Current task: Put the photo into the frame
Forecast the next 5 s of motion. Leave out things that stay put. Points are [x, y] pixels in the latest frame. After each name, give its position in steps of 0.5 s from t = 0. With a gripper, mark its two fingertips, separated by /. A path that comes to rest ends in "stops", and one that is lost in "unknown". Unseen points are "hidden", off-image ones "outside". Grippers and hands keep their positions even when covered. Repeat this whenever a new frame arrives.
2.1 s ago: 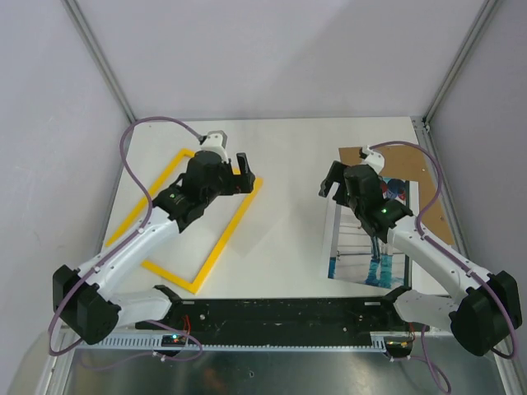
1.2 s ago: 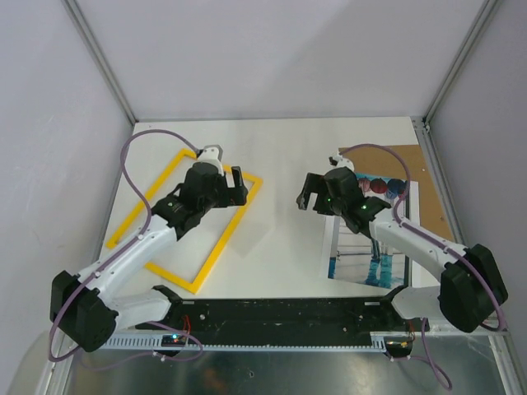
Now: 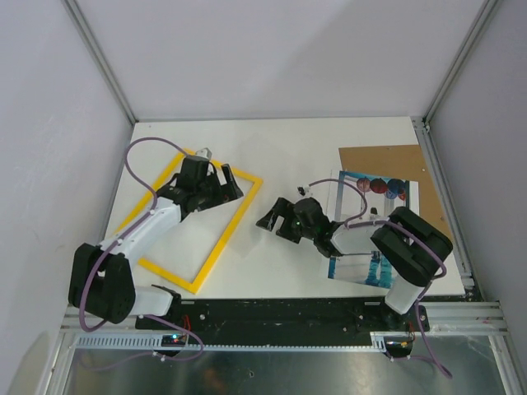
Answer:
clear plastic sheet: [249, 192] [249, 192] [249, 192] [250, 190] [252, 185] [255, 180] [264, 174] [272, 169] [277, 166] [279, 165] [281, 163]
robot's left gripper: [217, 202]/[241, 193] [214, 199]/[237, 190] [214, 199]/[237, 190] [213, 197]/[236, 188] [212, 198]/[236, 189] [202, 174]/[226, 164] [222, 151]/[239, 143] [238, 149]/[249, 144] [240, 151]/[248, 146] [241, 154]/[248, 150] [238, 155]/[244, 151]
robot's right gripper: [258, 223]/[276, 232] [256, 214]/[268, 224] [260, 207]/[267, 217] [264, 208]/[268, 213] [267, 208]/[267, 208] [280, 192]/[280, 192] [316, 181]/[316, 181] [316, 185]/[316, 185] [313, 180]/[313, 180] [313, 178]/[313, 178] [323, 175]/[323, 175]

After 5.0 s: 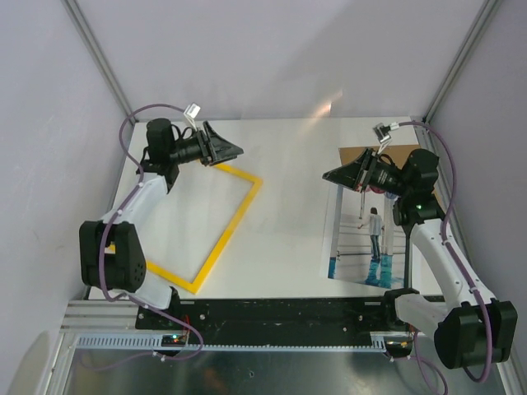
clear plastic sheet: [282, 163] [283, 162] [280, 159] [277, 156] [275, 152] [279, 161] [284, 170] [294, 167] [327, 162] [333, 165] [337, 168]
robot's left gripper: [238, 155]/[244, 151] [235, 156]/[238, 152] [234, 158]/[236, 155] [235, 157]/[235, 157] [233, 155]/[233, 155] [237, 162]/[237, 162] [241, 168]/[241, 168] [241, 167]/[241, 166] [208, 163]/[223, 155] [218, 202]/[236, 203] [223, 218]/[239, 223]
robot's right gripper: [323, 174]/[323, 174] [329, 173]/[329, 173] [327, 171]/[327, 171] [326, 165]/[326, 165] [327, 158]/[325, 158] [324, 162]/[323, 162] [326, 173]/[327, 172] [326, 172]/[326, 172] [345, 164]/[345, 164] [356, 153]/[356, 153] [364, 163]/[364, 163]

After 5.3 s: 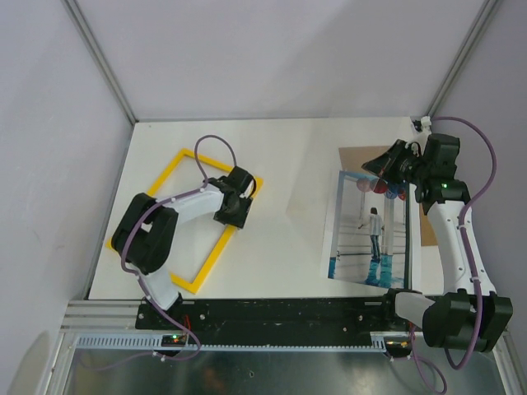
yellow picture frame: [186, 216] [218, 201] [250, 187] [282, 173] [281, 178] [281, 179] [280, 180] [286, 182] [263, 185] [203, 211] [173, 225]
clear plastic sheet: [340, 170] [341, 170] [341, 170] [342, 170] [341, 170] [339, 170] [327, 168] [308, 164] [280, 163] [269, 164] [295, 162]
robot's left gripper: [226, 223]/[239, 227] [247, 206]/[250, 207] [276, 130]/[279, 129] [293, 119]/[294, 116] [283, 132]/[283, 129] [273, 142]/[273, 130] [267, 146]/[268, 133] [258, 137]/[267, 126] [259, 135]/[277, 131] [245, 138]/[266, 133] [206, 172]/[226, 163]
robot's right gripper: [364, 165]/[364, 165] [365, 165]/[365, 165] [368, 165]/[368, 165] [368, 165]/[368, 165] [366, 165]/[366, 165] [362, 166]/[362, 166] [346, 165]/[346, 165] [327, 159]/[327, 159] [296, 153]/[296, 153] [276, 155]/[276, 155] [308, 159]/[308, 159]

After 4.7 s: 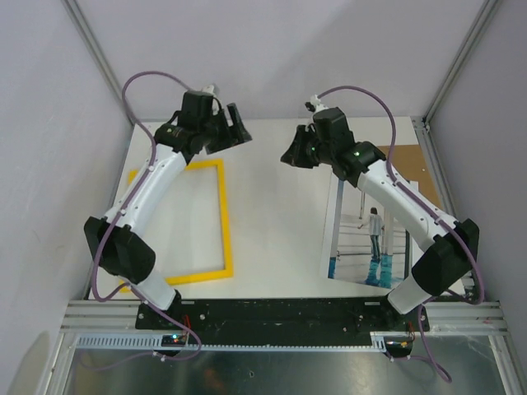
yellow picture frame: [177, 224] [170, 225] [199, 203] [232, 176] [265, 149] [274, 163] [259, 181] [247, 191] [243, 207] [242, 216] [247, 216]
clear plastic sheet: [268, 165] [309, 160] [314, 159] [317, 160] [319, 160] [322, 161] [324, 163] [324, 163] [330, 160] [320, 156] [309, 160]
robot's left gripper: [228, 145]/[250, 137] [204, 184]/[223, 177] [210, 207]/[223, 204] [231, 195]/[232, 195] [279, 101]/[280, 100] [273, 126]/[273, 124] [258, 139]/[255, 130] [233, 151]/[233, 138] [196, 184]/[216, 173] [161, 192]/[181, 182] [181, 207]/[181, 207]
robot's right gripper: [283, 158]/[283, 158] [323, 151]/[323, 151] [340, 151]/[340, 151] [342, 154]/[342, 154] [339, 153]/[339, 153] [350, 153]/[350, 153] [346, 155]/[346, 155] [342, 155]/[342, 155] [347, 152]/[347, 152] [348, 141]/[348, 141] [326, 147]/[326, 147]

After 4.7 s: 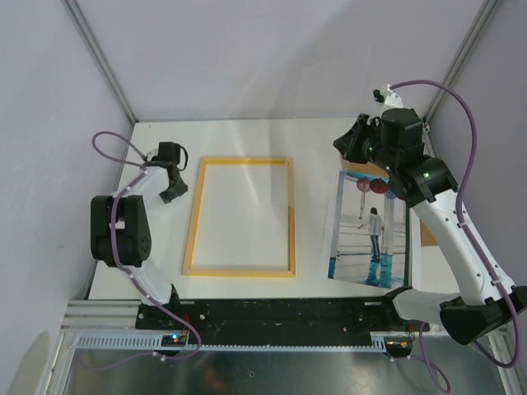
yellow picture frame: [242, 216] [250, 216] [262, 217] [272, 218] stops
clear plastic sheet: [311, 154] [307, 164] [299, 175] [286, 188] [275, 200] [272, 207] stops
robot's left gripper: [170, 200]/[178, 195] [186, 207]/[186, 207] [213, 210]/[213, 210] [214, 205]/[217, 203] [203, 207]/[209, 202] [206, 212]/[212, 208] stops
robot's right gripper: [336, 142]/[336, 142] [327, 152]/[327, 152] [327, 163]/[327, 163] [312, 165]/[312, 165] [297, 182]/[297, 182] [294, 189]/[294, 189] [290, 189]/[290, 189] [288, 191]/[288, 191] [288, 194]/[288, 194] [293, 194]/[293, 194] [293, 195]/[293, 195]

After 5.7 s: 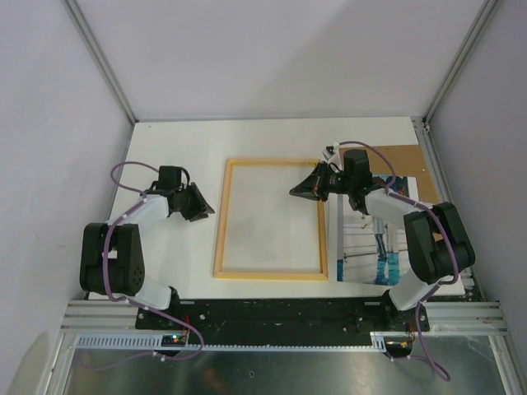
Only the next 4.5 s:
robot's right gripper: [291, 192]/[291, 192] [290, 193]/[290, 193] [290, 194]/[290, 194] [289, 195]/[289, 195] [289, 198]/[289, 198] [289, 201]/[289, 201] [289, 204]/[289, 204] [290, 205]/[290, 205] [292, 207]/[292, 207] [292, 207]/[294, 208]

